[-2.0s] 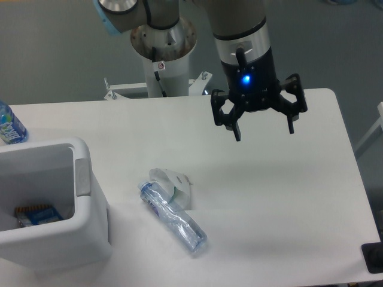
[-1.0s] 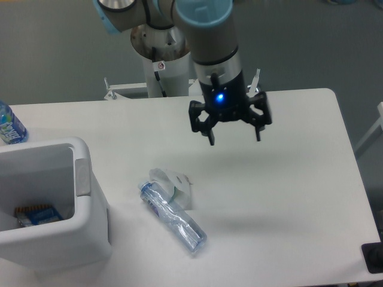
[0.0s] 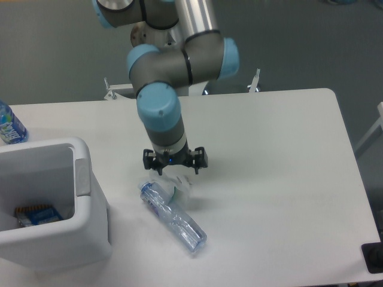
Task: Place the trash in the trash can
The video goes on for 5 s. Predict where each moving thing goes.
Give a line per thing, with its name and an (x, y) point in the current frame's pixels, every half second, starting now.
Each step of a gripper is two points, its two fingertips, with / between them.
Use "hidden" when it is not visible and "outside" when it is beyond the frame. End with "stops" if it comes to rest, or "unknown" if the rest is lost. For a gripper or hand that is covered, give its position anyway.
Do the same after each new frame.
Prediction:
white and green plastic wrapper: (173, 188) (173, 188) (181, 190) (189, 183) (205, 180) (162, 180) (101, 179) (48, 179) (39, 195) (65, 214) (65, 214)
gripper: (197, 170)/(164, 171) (191, 177)/(159, 179) (179, 178)/(178, 179) (182, 174)/(182, 174) (210, 158)/(210, 158) (192, 158)/(192, 158) (121, 151)/(121, 151) (64, 151)/(64, 151) (59, 165)/(16, 149) (76, 166)/(22, 148) (161, 174)/(113, 174)

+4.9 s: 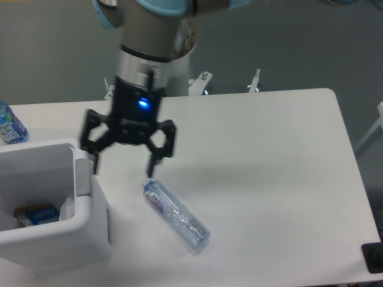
clear plastic bottle: (177, 216) (177, 216) (177, 216) (177, 216) (177, 216) (176, 215) (176, 214) (177, 212) (178, 210) (180, 209) (193, 220)
gripper: (144, 172)/(94, 168) (200, 194)/(160, 203) (215, 211)/(183, 226) (221, 220)/(191, 237) (219, 225)/(190, 242) (213, 228)/(184, 245) (210, 229)/(183, 245) (209, 230)/(188, 243) (209, 231)/(190, 242) (210, 230)/(193, 241) (224, 245)/(203, 257)

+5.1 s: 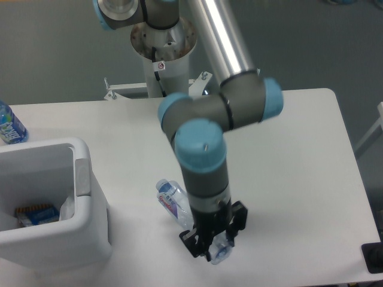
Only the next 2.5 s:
clear plastic bottle: (194, 221) (213, 217) (181, 198) (137, 193) (82, 197) (39, 214)
gripper: (227, 246)/(205, 258) (260, 239)/(233, 253) (235, 215)/(205, 227) (189, 203)/(155, 212) (114, 215)/(76, 221) (97, 218)/(38, 225)

